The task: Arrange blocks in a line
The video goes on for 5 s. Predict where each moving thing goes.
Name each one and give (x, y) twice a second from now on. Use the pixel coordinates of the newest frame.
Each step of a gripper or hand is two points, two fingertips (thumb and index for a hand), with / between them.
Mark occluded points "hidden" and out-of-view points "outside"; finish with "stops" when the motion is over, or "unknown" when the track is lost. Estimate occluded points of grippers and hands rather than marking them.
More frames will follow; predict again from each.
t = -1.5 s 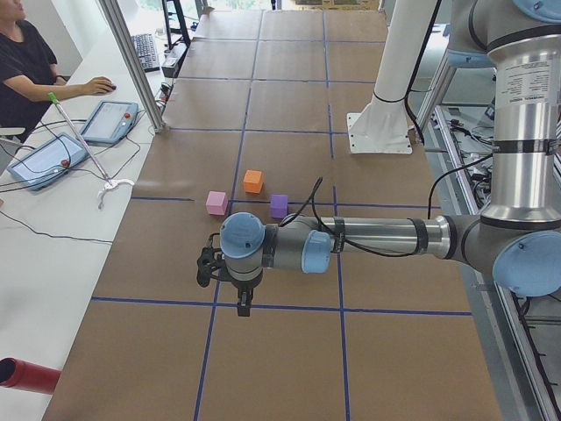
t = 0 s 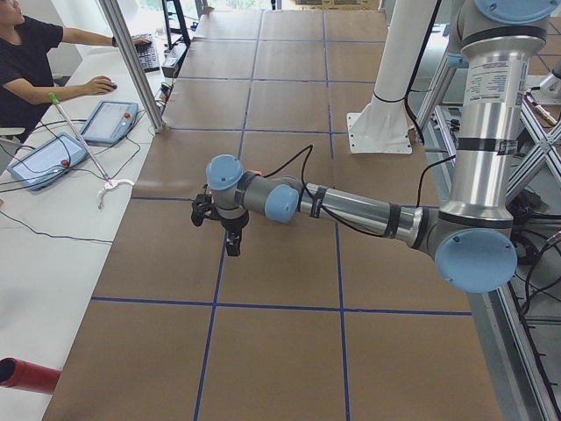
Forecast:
orange block: (253, 182) (253, 182) (253, 182) (253, 182) (253, 182) (253, 182) (253, 182) (253, 182) (252, 182) (247, 185) (243, 187)
black robot gripper: (233, 256)/(235, 246) (238, 229)/(239, 219) (243, 202)/(244, 193) (247, 183)/(248, 175) (248, 184)/(249, 177) (249, 186)/(250, 178) (250, 187)/(251, 180) (252, 189)/(253, 181) (251, 190)/(252, 182) (247, 193)/(248, 185) (242, 196)/(243, 187)

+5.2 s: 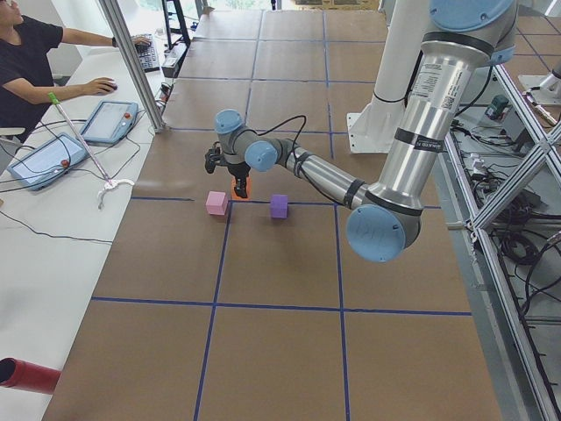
orange block: (241, 188) (243, 195) (245, 202) stops
black robot gripper: (241, 196)/(242, 188) (242, 203)/(244, 194) (243, 209)/(245, 201) (245, 212)/(246, 203) (245, 213)/(247, 204) (245, 214)/(247, 205) (245, 215)/(246, 205) (242, 211)/(243, 202) (237, 206)/(238, 197) (225, 212)/(227, 203) (220, 250)/(223, 239)

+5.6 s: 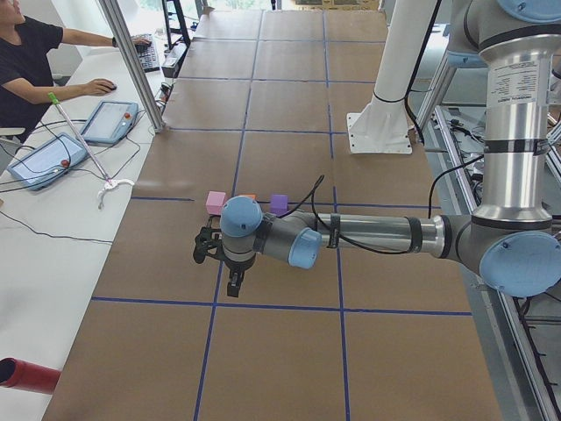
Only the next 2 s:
black robot gripper: (232, 296)/(235, 285) (237, 309)/(239, 298) (241, 312)/(243, 300) (245, 313)/(246, 301) (248, 314)/(249, 302)
human hand on the right: (141, 44)/(150, 42) (141, 45)/(150, 43) (138, 51)/(148, 47) (134, 58)/(146, 52) (131, 63)/(144, 55)

